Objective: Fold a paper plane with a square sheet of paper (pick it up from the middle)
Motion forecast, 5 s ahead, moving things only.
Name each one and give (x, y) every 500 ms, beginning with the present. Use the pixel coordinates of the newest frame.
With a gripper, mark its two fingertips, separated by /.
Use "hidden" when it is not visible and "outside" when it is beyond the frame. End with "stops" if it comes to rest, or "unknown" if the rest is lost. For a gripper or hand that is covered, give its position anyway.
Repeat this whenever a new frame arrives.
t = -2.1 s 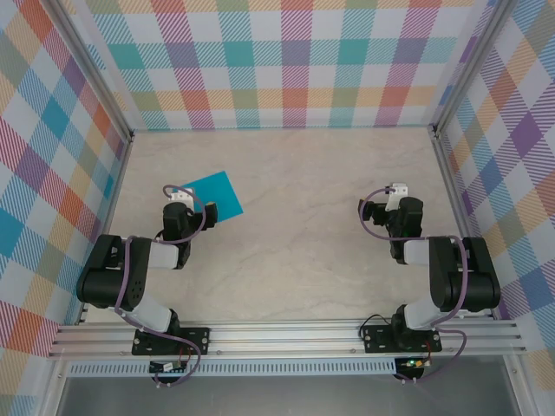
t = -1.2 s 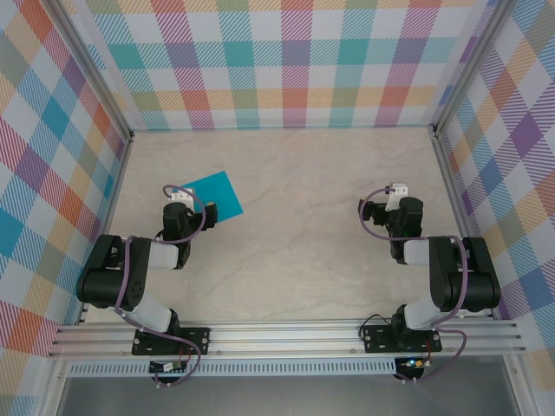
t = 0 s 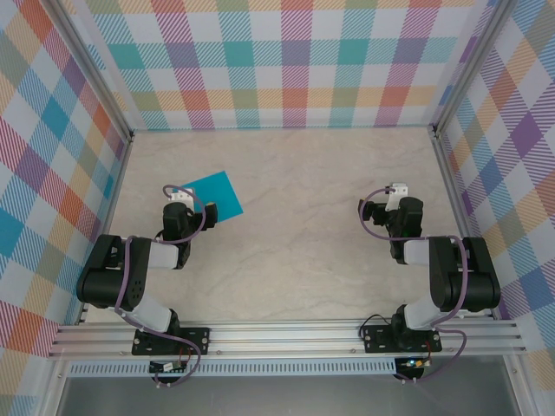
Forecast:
blue square sheet of paper: (207, 202) (207, 202) (207, 202) (207, 202) (207, 202) (207, 202) (213, 205) (246, 225) (271, 237) stops
robot's left gripper: (181, 206)/(210, 204) (181, 206)/(210, 205) (177, 199)/(207, 198) (169, 196)/(198, 189) (186, 209)/(210, 192) (204, 203)/(226, 187) (213, 208)/(234, 192) (246, 232)/(269, 219) (271, 239)/(294, 226) (260, 232)/(285, 219) (222, 235)/(249, 222)
robot's right gripper: (365, 199)/(392, 199) (365, 199)/(392, 199) (364, 197)/(392, 197) (366, 193)/(390, 203) (349, 216)/(365, 230) (339, 221)/(355, 236) (337, 226)/(356, 241) (339, 240)/(359, 256) (338, 244)/(357, 259) (315, 246)/(334, 257) (278, 229)/(295, 235)

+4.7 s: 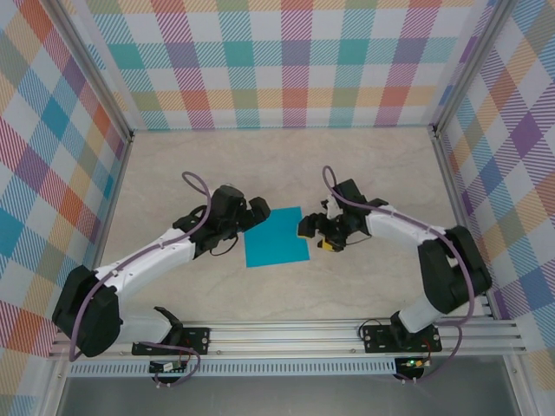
blue square sheet of paper: (275, 237) (275, 237) (284, 238) (289, 238) stops
robot's left gripper: (238, 223)/(264, 209) (215, 237)/(241, 224) (221, 230)/(247, 218) (223, 230)/(248, 217) (228, 232)/(252, 219) (226, 233)/(249, 219) (223, 232)/(246, 218) stops
robot's right gripper: (299, 236)/(317, 246) (279, 233)/(295, 239) (292, 238)/(307, 244) (299, 237)/(313, 240) (301, 232)/(315, 233) (291, 227)/(319, 230) (281, 230)/(306, 231) (278, 231)/(307, 232) (278, 232)/(307, 231) (275, 232)/(304, 230) (275, 235)/(304, 234)

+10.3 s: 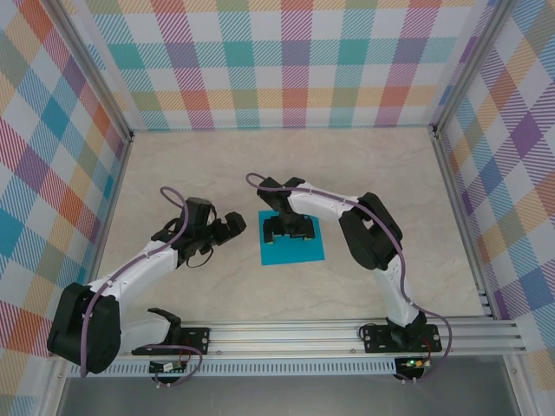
blue square sheet of paper: (290, 237) (291, 235) (291, 231) (285, 225) (291, 234) (295, 232) (297, 234) (297, 235) (297, 236) stops
robot's left gripper: (217, 238)/(241, 224) (217, 238)/(240, 224) (216, 238)/(240, 224) (218, 237)/(241, 222) (236, 236)/(257, 221) (266, 230)/(281, 221) (285, 231)/(293, 226) (285, 230)/(295, 223) (293, 230)/(294, 229) (300, 229)/(300, 229) (300, 236)/(300, 236)
robot's right gripper: (275, 244)/(304, 241) (277, 242)/(301, 239) (289, 238)/(296, 238) (278, 222)/(285, 224) (290, 235)/(304, 244) (297, 230)/(312, 240) (298, 234)/(312, 244) (298, 237)/(311, 245) (300, 238)/(313, 247) (314, 231)/(327, 243) (313, 230)/(324, 243)

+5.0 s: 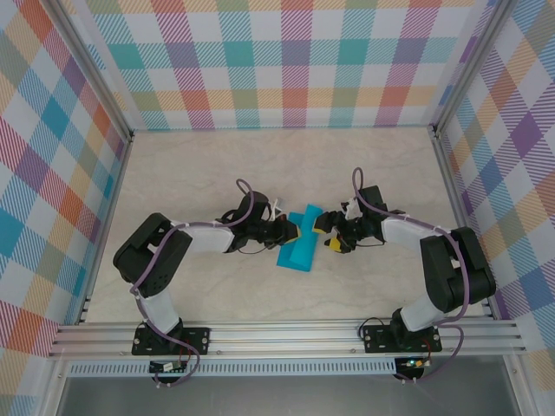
blue square sheet of paper: (300, 238) (299, 239) (298, 239) (297, 239) (296, 238) (294, 237) (292, 236) stops
robot's left gripper: (301, 236)/(301, 236) (293, 236)/(293, 236) (290, 236)/(290, 236) (287, 238)/(288, 238) (286, 238)/(289, 236) (261, 226)/(274, 221) (244, 226)/(260, 219) (253, 231)/(266, 225) (262, 238)/(274, 231) (270, 236)/(282, 229) (275, 238)/(282, 233)
robot's right gripper: (313, 230)/(324, 243) (311, 238)/(321, 248) (306, 238)/(315, 246) (304, 237)/(312, 245) (298, 237)/(305, 244) (293, 228)/(299, 232) (283, 225)/(289, 230) (286, 232)/(300, 238) stops

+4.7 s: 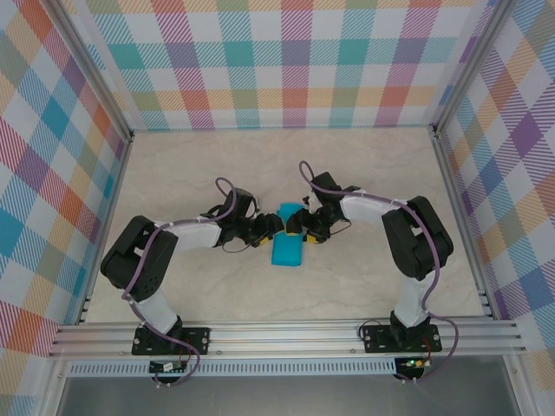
robot's left gripper: (272, 236)/(283, 229) (276, 237)/(282, 233) (278, 236)/(279, 235) (278, 235)/(279, 235) (268, 236)/(277, 230) (252, 230)/(263, 224) (251, 230)/(263, 225) (251, 230)/(263, 225) (251, 230)/(263, 225) (258, 232)/(265, 229) (261, 232)/(267, 229)

